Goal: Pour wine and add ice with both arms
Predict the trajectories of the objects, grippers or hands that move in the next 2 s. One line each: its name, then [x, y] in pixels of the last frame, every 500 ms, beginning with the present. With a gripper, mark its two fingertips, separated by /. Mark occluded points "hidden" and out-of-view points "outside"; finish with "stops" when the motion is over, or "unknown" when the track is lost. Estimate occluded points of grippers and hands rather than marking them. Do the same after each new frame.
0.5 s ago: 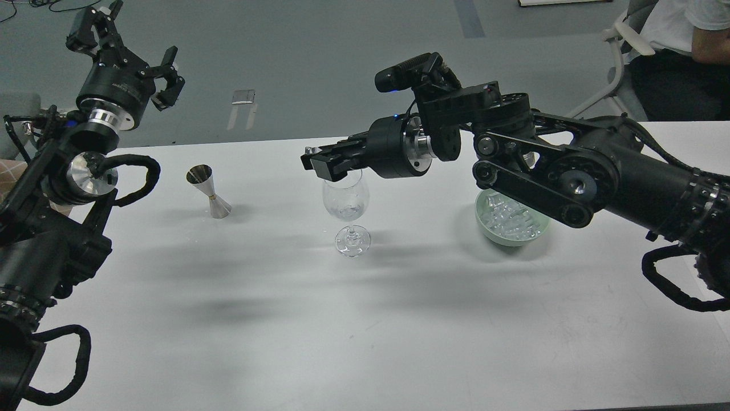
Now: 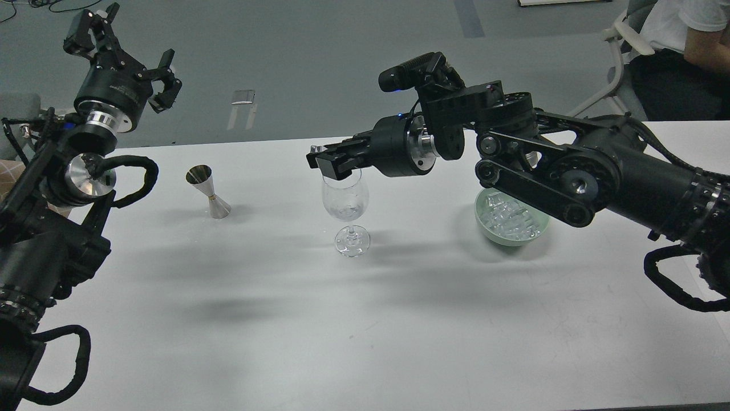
clear ice cube: [317, 151] [323, 172] [336, 195] [343, 208] [343, 208]
robot's right gripper: [317, 162]/[320, 160] [308, 167]/[330, 155] [304, 165]/[343, 144] [351, 1]/[387, 19] outside

